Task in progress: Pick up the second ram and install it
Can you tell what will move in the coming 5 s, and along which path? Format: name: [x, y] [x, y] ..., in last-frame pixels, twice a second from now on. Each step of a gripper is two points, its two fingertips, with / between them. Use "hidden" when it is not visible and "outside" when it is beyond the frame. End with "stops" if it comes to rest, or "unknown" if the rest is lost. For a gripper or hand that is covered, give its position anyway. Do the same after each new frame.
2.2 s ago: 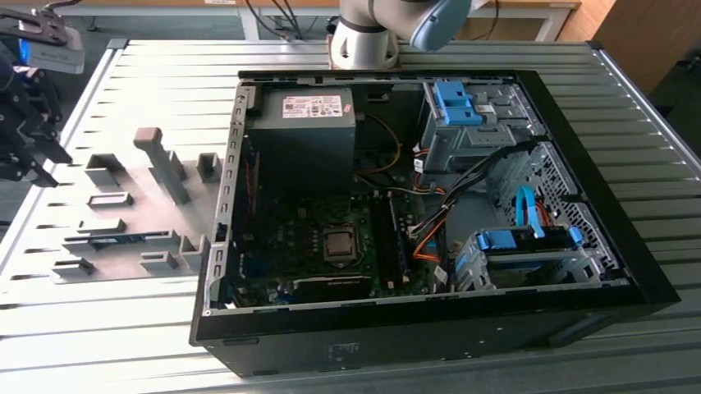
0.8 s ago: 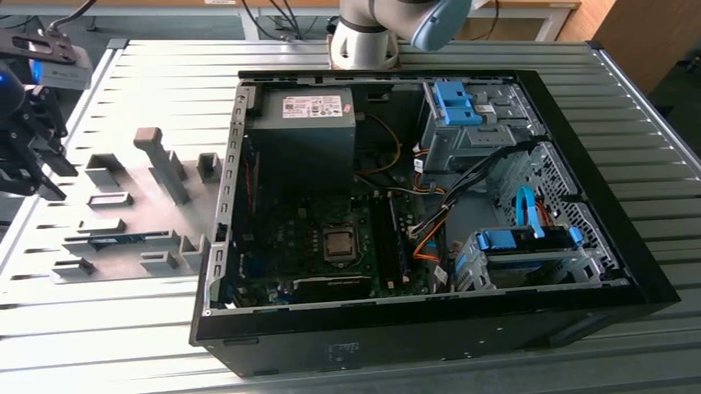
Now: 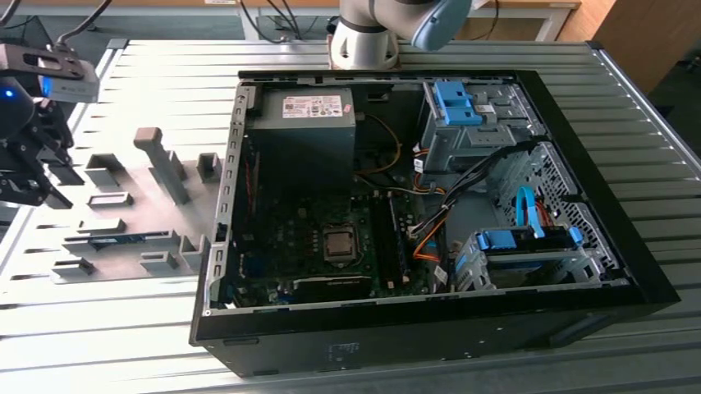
gripper: [71, 199]/[61, 222] [74, 201]/[64, 224] [77, 203]/[67, 226] [81, 207]/[72, 229] [85, 212]/[76, 234] [88, 216]/[79, 238] [89, 217]/[80, 239] [92, 222]/[83, 244] [96, 226]/[87, 248] [97, 227]/[89, 249] [101, 230]/[93, 252]

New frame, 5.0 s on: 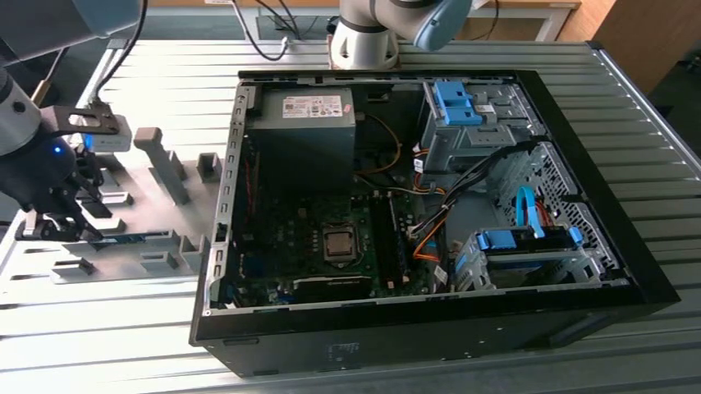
gripper: [101, 230]/[93, 252] [104, 232]/[96, 254] [106, 234]/[99, 256] [109, 236]/[101, 258] [113, 237]/[106, 259] [114, 239]/[107, 259] [114, 242]/[108, 258] stops

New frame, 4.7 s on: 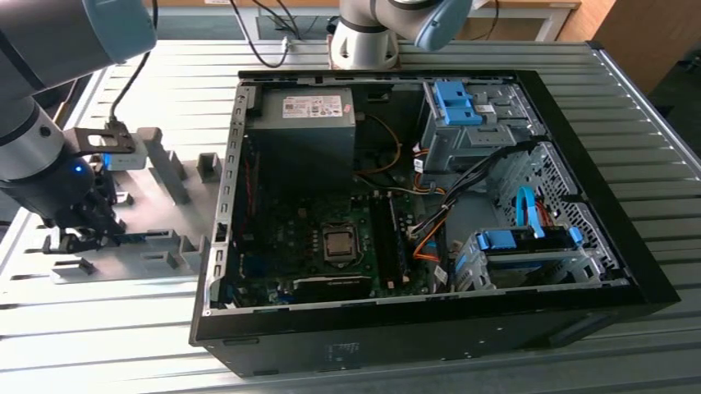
green RAM stick: [121, 240] [121, 240] [121, 240] [121, 240] [120, 239] [119, 239] [119, 239] [115, 236] [111, 234] [108, 230] [104, 225]
gripper: [114, 247]/[111, 256] [114, 247]/[111, 256] [113, 250]/[112, 253] [113, 250]/[112, 253] [112, 250]/[112, 253] [112, 250]/[112, 253] [112, 250]/[111, 252] [111, 249]/[110, 251] [108, 246]/[107, 248] [104, 242]/[103, 245] [99, 238]/[98, 241]

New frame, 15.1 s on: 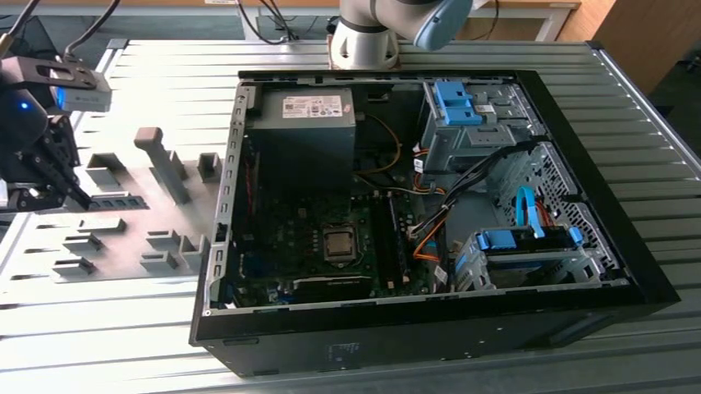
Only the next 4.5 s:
green RAM stick: [87, 205] [86, 204] [85, 203] [85, 203] [83, 201] [80, 198] [78, 195] [74, 190] [70, 185] [67, 180]
gripper: [78, 219]/[77, 222] [77, 218]/[76, 221] [76, 218]/[75, 221] [76, 217]/[75, 220] [75, 216]/[74, 219] [72, 214]/[71, 217] [67, 209]/[66, 212] [61, 204]/[60, 207] [56, 200]/[55, 202] [52, 196]/[51, 198]

